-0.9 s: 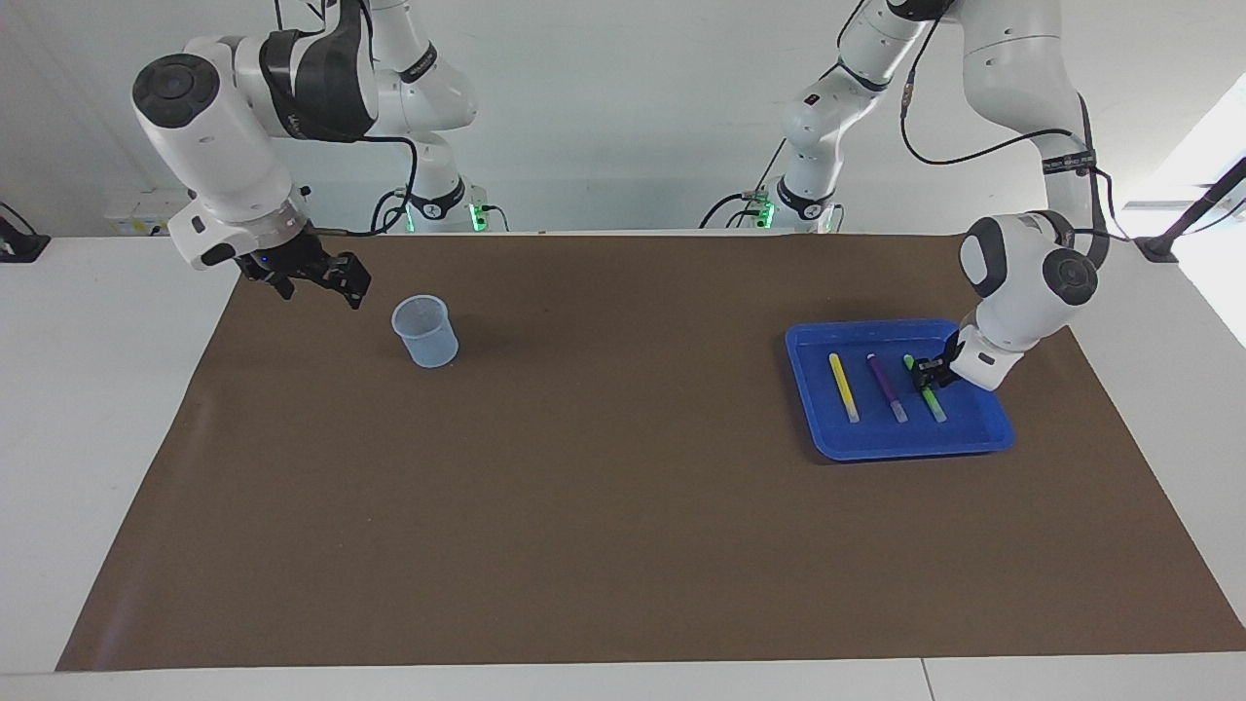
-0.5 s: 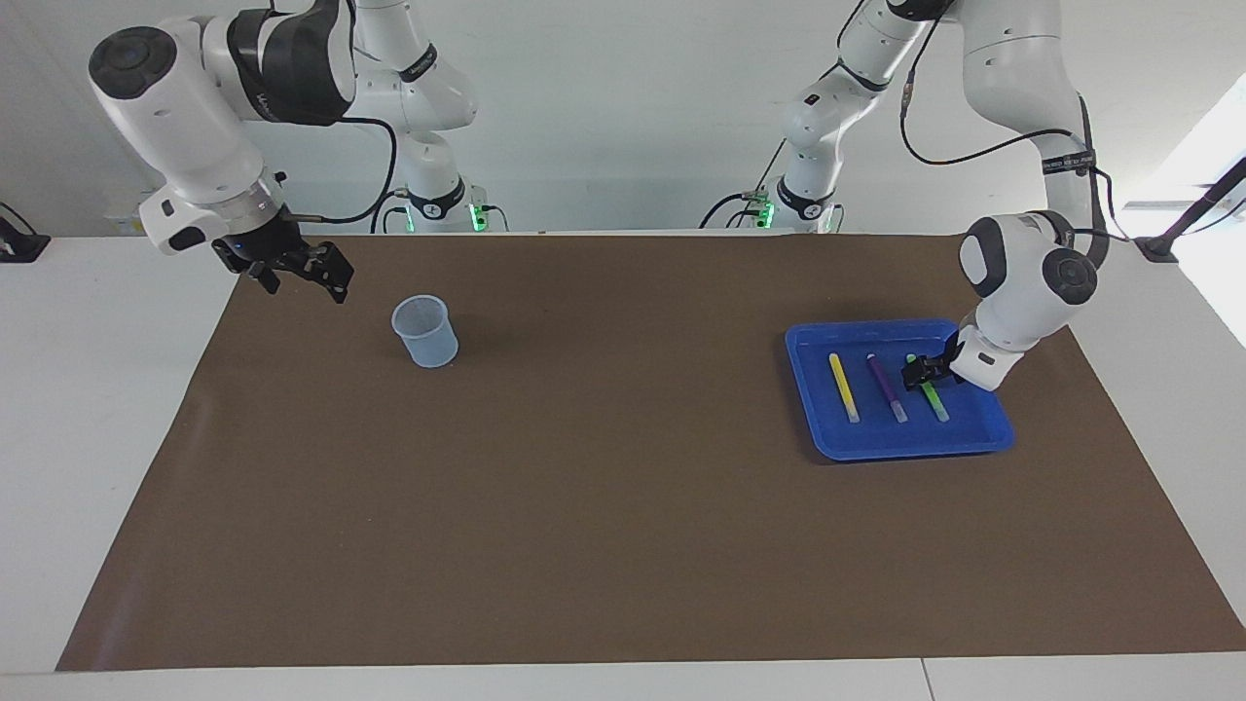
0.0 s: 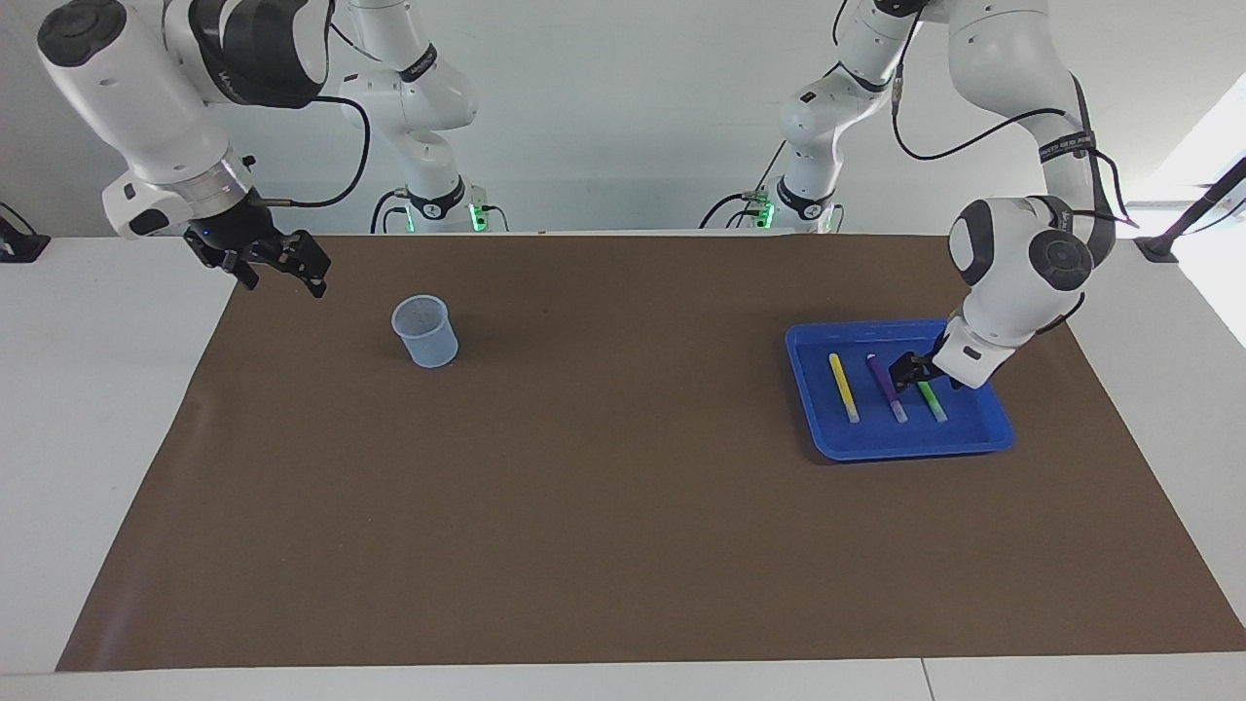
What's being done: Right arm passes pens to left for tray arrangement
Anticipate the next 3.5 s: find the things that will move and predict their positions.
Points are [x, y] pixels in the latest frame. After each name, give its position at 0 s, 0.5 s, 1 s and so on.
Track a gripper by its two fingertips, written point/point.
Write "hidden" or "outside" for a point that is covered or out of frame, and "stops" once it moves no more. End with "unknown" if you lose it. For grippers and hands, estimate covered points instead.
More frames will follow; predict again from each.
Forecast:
robot's left gripper: [903, 390]/[955, 385] [881, 380]/[938, 378] [868, 331]/[930, 330] [880, 267]/[946, 264] [876, 262]/[940, 261] [881, 259]/[948, 259] [883, 263]/[949, 262] [894, 264]/[960, 263]

